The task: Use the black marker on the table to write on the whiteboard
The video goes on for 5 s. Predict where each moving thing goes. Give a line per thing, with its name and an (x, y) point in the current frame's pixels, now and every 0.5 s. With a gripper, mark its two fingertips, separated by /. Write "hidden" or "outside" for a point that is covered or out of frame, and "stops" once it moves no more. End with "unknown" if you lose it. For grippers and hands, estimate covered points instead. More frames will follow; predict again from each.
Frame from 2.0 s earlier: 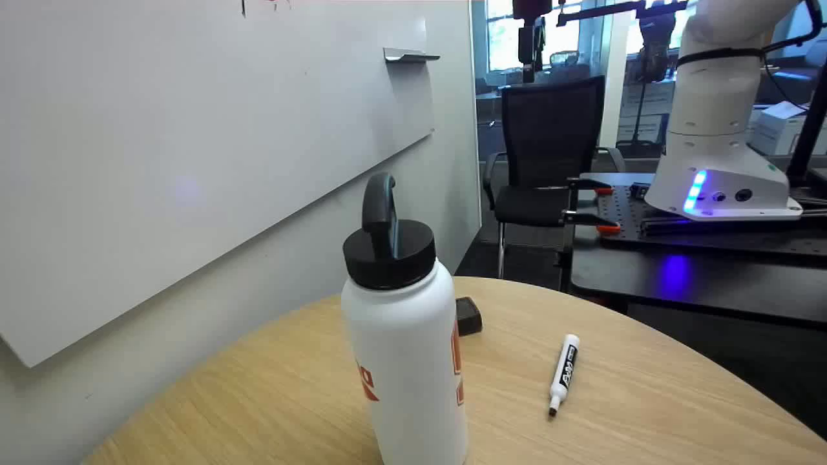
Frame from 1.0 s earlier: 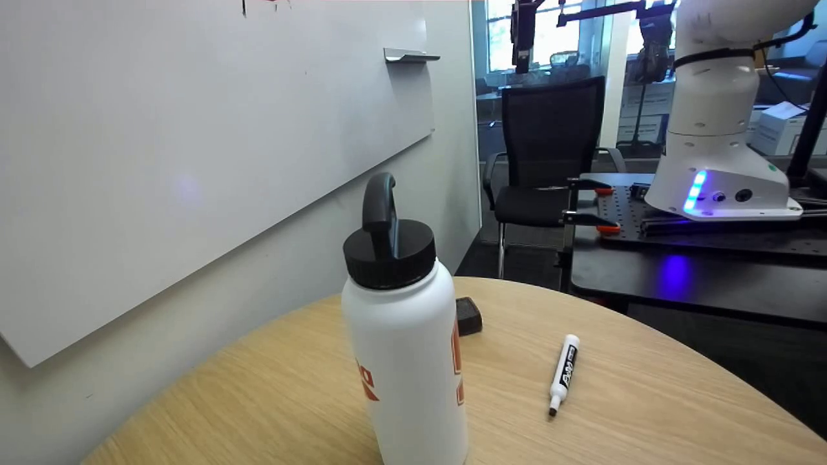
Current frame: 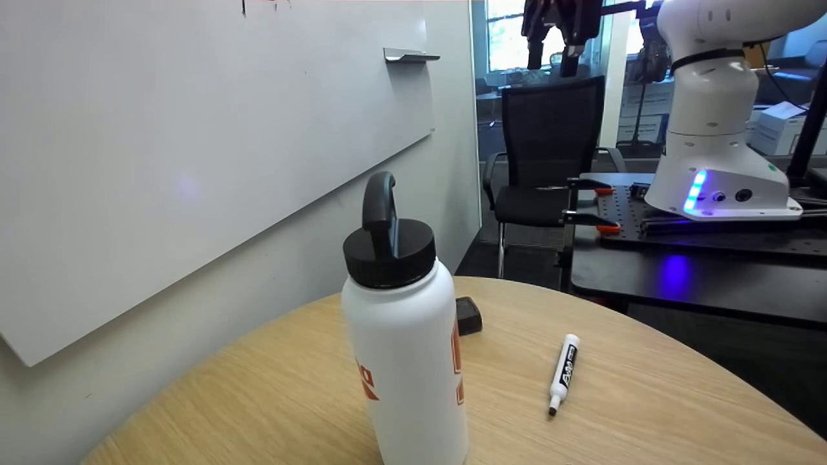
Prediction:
black Expo marker: (563, 375) (563, 375) (563, 375) (563, 375) (563, 375) (563, 375) (563, 375) (563, 375) (563, 375) (560, 364) (555, 347)
gripper: (533, 70)/(565, 77) (530, 106)/(589, 121) (519, 198)/(601, 218) (518, 197)/(600, 218) (531, 233)/(609, 256) (542, 288)/(621, 304) (547, 342)/(631, 356) (536, 352)/(619, 368) (530, 352)/(609, 372) (530, 350)/(597, 370) (553, 363)/(577, 371)

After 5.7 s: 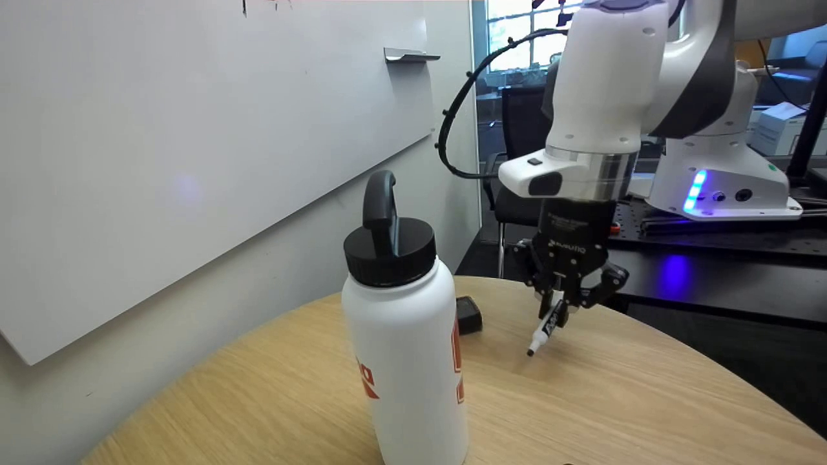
black Expo marker: (548, 324) (523, 235) (525, 185) (480, 135) (435, 81) (420, 66) (406, 59) (382, 58) (377, 59) (379, 63) (378, 65)
gripper: (545, 316)/(560, 322) (521, 223)/(533, 229) (537, 194)/(549, 200) (480, 132)/(486, 138) (434, 72)/(434, 78) (432, 71)/(431, 76) (409, 62)/(406, 66) (385, 60)/(382, 64) (383, 60)/(380, 64) stops

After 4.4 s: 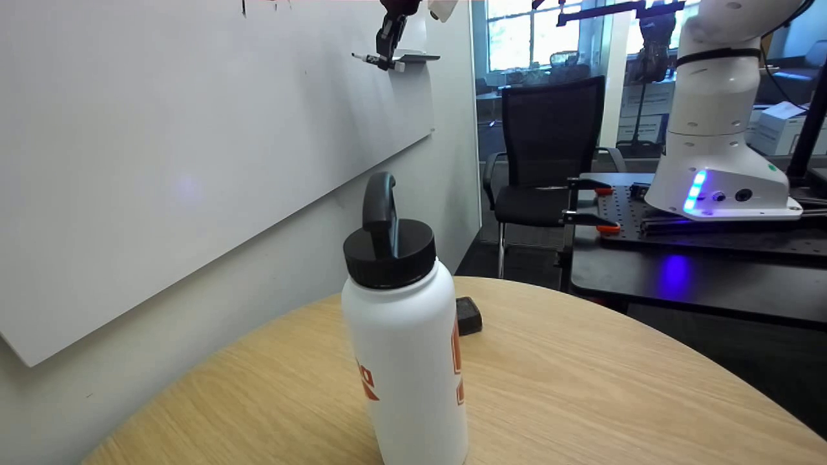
black Expo marker: (379, 62) (379, 66) (372, 63) (365, 60) (359, 59) (358, 64) (363, 78) (366, 84) (364, 80) (364, 69) (368, 56)
gripper: (384, 63)/(381, 67) (384, 68)/(381, 72) (375, 63)/(372, 67) (369, 61)/(366, 65) (364, 60)/(361, 64) (363, 67)/(361, 71) (368, 80)/(366, 85) (374, 87)/(372, 91) (369, 83)/(367, 88) (370, 72)/(367, 77) (373, 57)/(371, 62)

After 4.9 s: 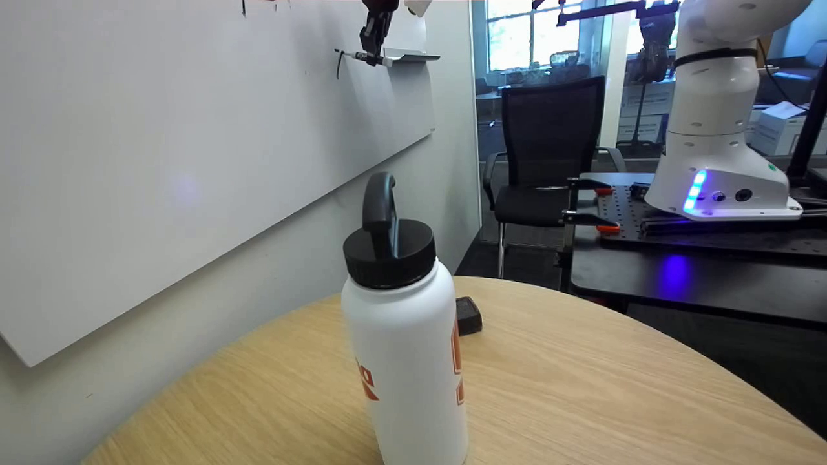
black Expo marker: (367, 57) (372, 55) (376, 61) (377, 72) (375, 79) (369, 83) (367, 80) (364, 70) (364, 54) (369, 51) (372, 58)
gripper: (373, 59)/(370, 63) (378, 55)/(376, 60) (381, 62)/(379, 66) (383, 72)/(380, 77) (381, 80)/(379, 85) (376, 82)/(375, 88) (373, 81)/(372, 86) (371, 69)/(370, 75) (369, 49)/(368, 54) (376, 49)/(375, 55) (379, 60)/(378, 65)

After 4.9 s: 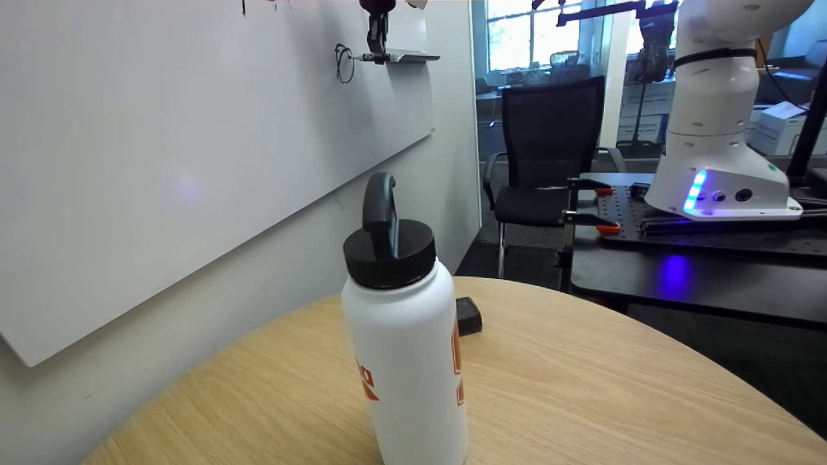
black Expo marker: (373, 57) (370, 61) (366, 65) (373, 58) (399, 72) (413, 80) (417, 84) (461, 132) (517, 159) (532, 183) (595, 275)
gripper: (379, 57)/(378, 62) (376, 66)/(376, 71) (371, 63)/(370, 68) (372, 52)/(372, 58) (408, 74)/(410, 80) (419, 77)/(422, 83) (420, 79)/(423, 85) (459, 129)/(467, 135) (515, 167)/(528, 173) (523, 180)/(536, 186) (586, 272)/(602, 275)

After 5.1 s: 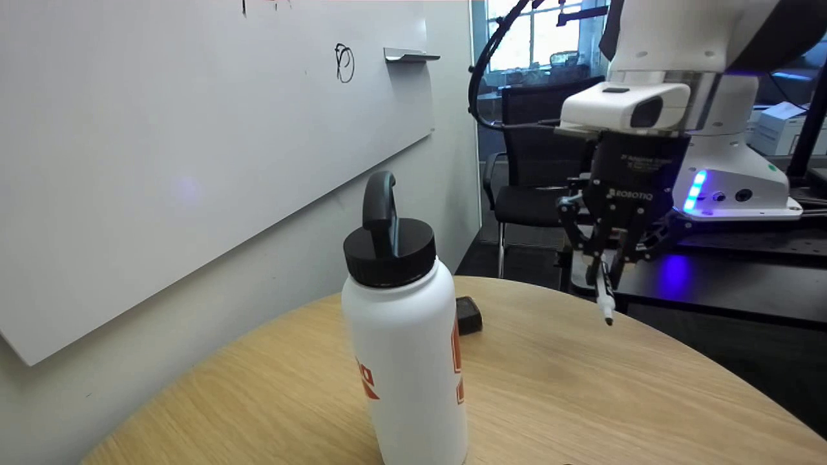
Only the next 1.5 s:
black Expo marker: (603, 288) (615, 356) (616, 392) (615, 389)
gripper: (593, 284)/(610, 287) (598, 347)/(615, 349) (601, 379)/(639, 380) (587, 318)/(669, 323)

